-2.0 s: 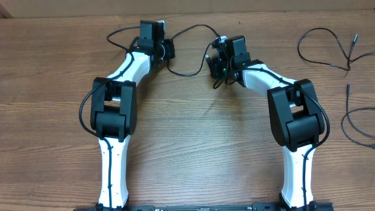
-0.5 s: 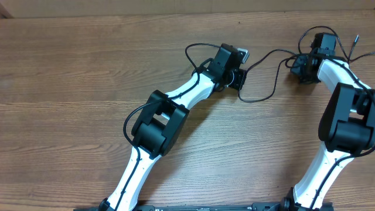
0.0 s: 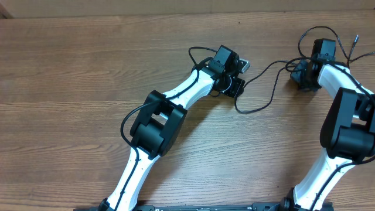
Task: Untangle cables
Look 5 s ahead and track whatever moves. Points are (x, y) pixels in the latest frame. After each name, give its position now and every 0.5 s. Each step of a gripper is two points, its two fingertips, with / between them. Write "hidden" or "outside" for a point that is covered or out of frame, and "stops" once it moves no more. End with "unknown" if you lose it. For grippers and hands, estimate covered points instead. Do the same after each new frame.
black USB cable: (268, 83) (270, 98) (277, 108) (283, 113) (286, 123) stops
robot's left gripper: (242, 92)/(242, 92) (243, 101)/(243, 101) (254, 112)/(257, 114) (237, 93)/(256, 107) (189, 34)/(216, 44) (135, 25)/(175, 35) (42, 119)/(95, 122) (95, 134)/(126, 125) (96, 147)/(126, 136) (95, 151)/(124, 139) (79, 159)/(106, 141)
robot's right gripper: (300, 82)/(300, 82) (299, 93)/(299, 93) (299, 94)/(299, 94) (293, 102)/(310, 122) (313, 82)/(338, 102) (312, 77)/(348, 85) (324, 156)/(374, 159) (307, 158)/(354, 152) (302, 161)/(348, 151) (296, 165)/(342, 149) (296, 165)/(342, 150)

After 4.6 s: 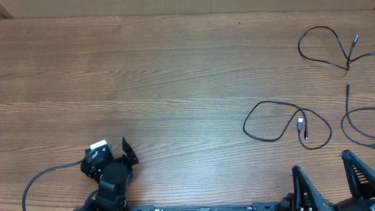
robot's left gripper: (93, 152)/(122, 139) (79, 159)/(106, 141) (79, 159)/(106, 141) (80, 159)/(106, 141) (80, 159)/(106, 141) (80, 159)/(106, 141) (80, 159)/(106, 141) (80, 159)/(106, 141) (75, 127)/(102, 113) (91, 127)/(122, 122) (93, 126)/(124, 123)
robot's right gripper: (296, 165)/(342, 149) (297, 164)/(343, 149) (288, 170)/(326, 163) (276, 116)/(310, 105) (264, 114)/(294, 108) (271, 118)/(301, 117) stops

